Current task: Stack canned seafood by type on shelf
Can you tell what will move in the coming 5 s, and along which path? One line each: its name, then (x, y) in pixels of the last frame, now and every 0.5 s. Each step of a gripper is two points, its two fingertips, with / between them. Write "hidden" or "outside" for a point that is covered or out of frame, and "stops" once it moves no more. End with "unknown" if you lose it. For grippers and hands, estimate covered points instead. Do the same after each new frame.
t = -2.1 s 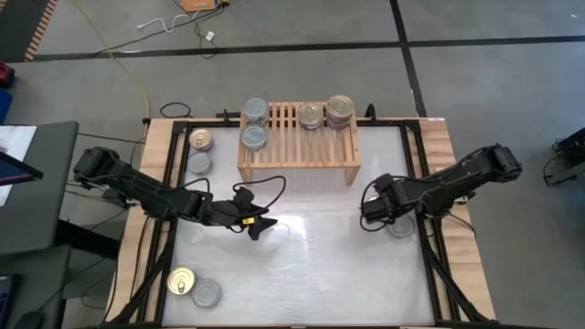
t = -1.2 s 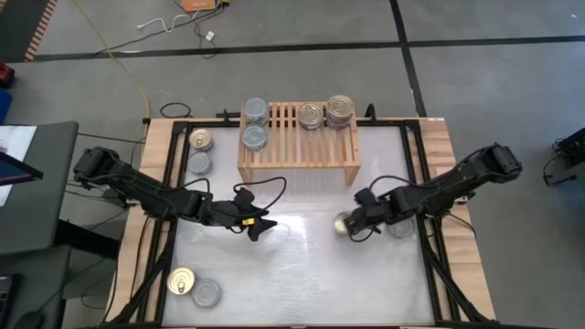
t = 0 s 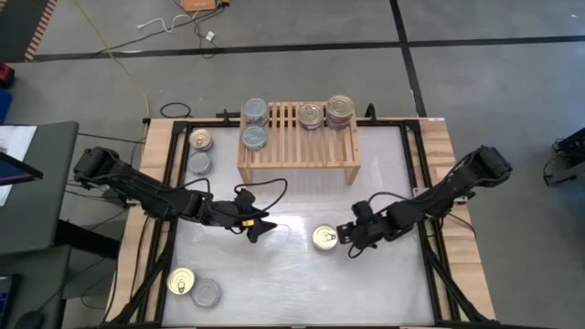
gold-lidded seafood can: (324, 239) (302, 243) stops
robot's left gripper: (270, 215)/(277, 225) (271, 218)/(276, 229) (271, 220)/(277, 229) (281, 217)/(290, 228) (291, 227)/(301, 237) (288, 228)/(298, 237) (285, 227)/(296, 237) (276, 227)/(289, 235) (278, 230)/(290, 236) (281, 233)/(293, 239) (283, 236)/(295, 241)
robot's right gripper: (344, 233)/(348, 232) (319, 244)/(323, 243) (336, 235)/(339, 233) (361, 231)/(364, 229) (341, 240)/(343, 238) (328, 238)/(334, 231) (316, 241)/(323, 235) (311, 246)/(319, 241) stops

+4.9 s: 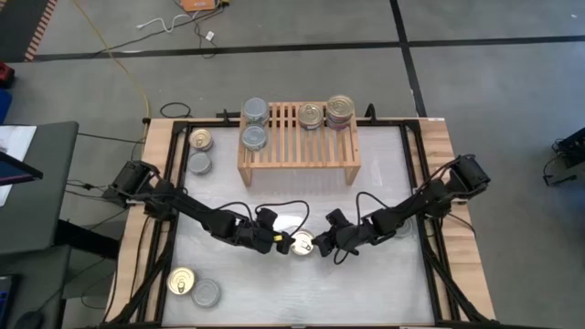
robot's left gripper: (284, 236)/(296, 241) (284, 236)/(296, 241) (284, 236)/(296, 242) (283, 237)/(295, 244) (283, 239)/(295, 245) (283, 245)/(295, 248) (284, 246)/(296, 249) (286, 246)/(298, 249) (293, 239)/(304, 240) (296, 235)/(307, 236) (293, 231)/(305, 233)
robot's right gripper: (311, 241)/(316, 238) (311, 241)/(317, 238) (308, 244)/(313, 241) (308, 242)/(312, 240) (309, 241)/(311, 241) (311, 241)/(312, 240) (313, 242)/(315, 241) (318, 244)/(320, 243) (316, 242)/(318, 241) (314, 236)/(315, 235) (320, 229)/(321, 228)

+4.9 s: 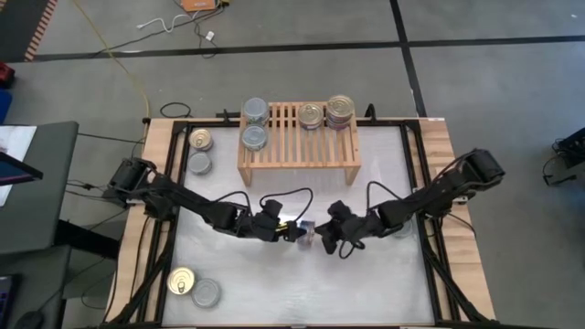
robot's left gripper: (295, 231)/(306, 233) (291, 227)/(302, 229) (276, 221)/(288, 224) (276, 220)/(288, 225) (277, 215)/(289, 220) (278, 207)/(292, 213) (298, 206)/(313, 219) (296, 209)/(313, 223) (294, 210)/(312, 223) (293, 210)/(312, 223) (296, 227)/(314, 239)
robot's right gripper: (314, 232)/(315, 230) (301, 237)/(302, 235) (311, 237)/(312, 236) (321, 240)/(321, 239) (344, 245)/(345, 244) stops

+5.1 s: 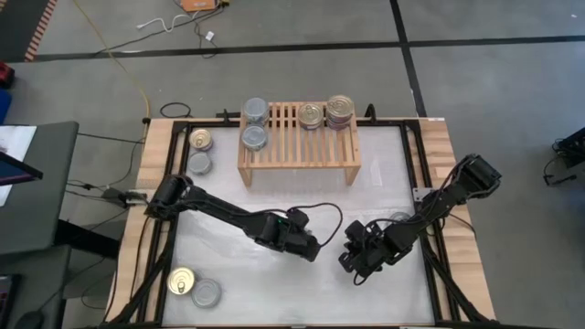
gold-lidded seafood can: hidden hidden (298, 208) (301, 207) (305, 205) (308, 204) (313, 187) (312, 152) (305, 111) (316, 103) (310, 92)
robot's left gripper: (294, 230)/(312, 243) (287, 235)/(298, 242) (286, 210)/(295, 216) (296, 184)/(302, 189) (300, 205)/(303, 204) (302, 208)/(304, 208) (307, 198)/(309, 198) (308, 159)/(312, 157) (299, 120)/(303, 116) (307, 108)/(313, 105) (301, 97)/(306, 95)
robot's right gripper: (344, 247)/(345, 246) (344, 247)/(344, 246) (345, 246)/(346, 245) (345, 241)/(345, 240) (344, 241)/(345, 240) (342, 241)/(343, 240) (341, 241)/(342, 241) (340, 241)/(341, 240) (338, 234)/(339, 233) (332, 223)/(333, 223) (333, 221)/(333, 220)

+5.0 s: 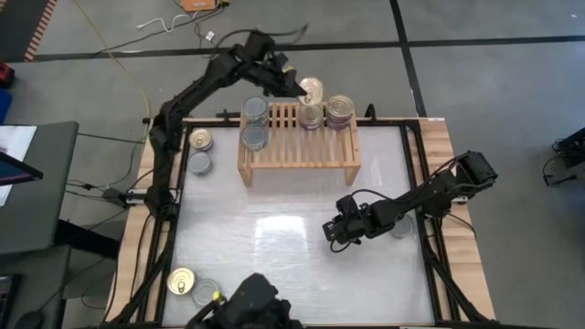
gold-lidded seafood can: (310, 92) (309, 98) (308, 104) stops
robot's left gripper: (301, 97)/(306, 95) (296, 107)/(302, 108) (296, 106)/(303, 106) (299, 105)/(306, 104) (300, 105)/(308, 106) (300, 105)/(309, 106) (298, 108)/(308, 109) (297, 112)/(307, 113) (295, 111)/(306, 112) (273, 108)/(284, 113) (282, 128)/(293, 138)

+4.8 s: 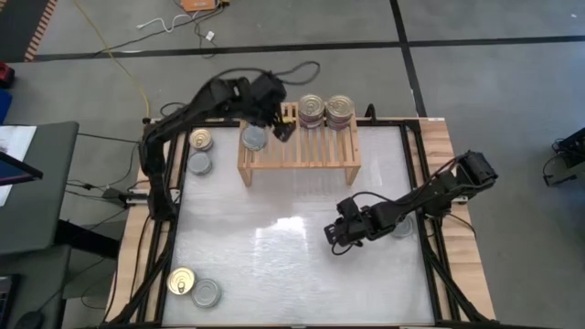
robot's left gripper: (275, 116)/(287, 125) (282, 141)/(295, 152) (280, 179)/(292, 191) (287, 219)/(297, 232) (275, 226)/(280, 240) (269, 232)/(271, 248) (262, 235)/(260, 250) (248, 224)/(243, 239) (242, 219)/(236, 233) (238, 216)/(232, 230) (238, 218)/(232, 230)
robot's right gripper: (334, 224)/(335, 223) (336, 236)/(337, 236) (339, 252)/(340, 251) (340, 255)/(341, 254) (340, 255)/(341, 254) (335, 251)/(335, 250) (325, 243)/(326, 243) (324, 226)/(325, 226) (324, 224)/(325, 223) (324, 221)/(324, 221) (326, 214)/(326, 214)

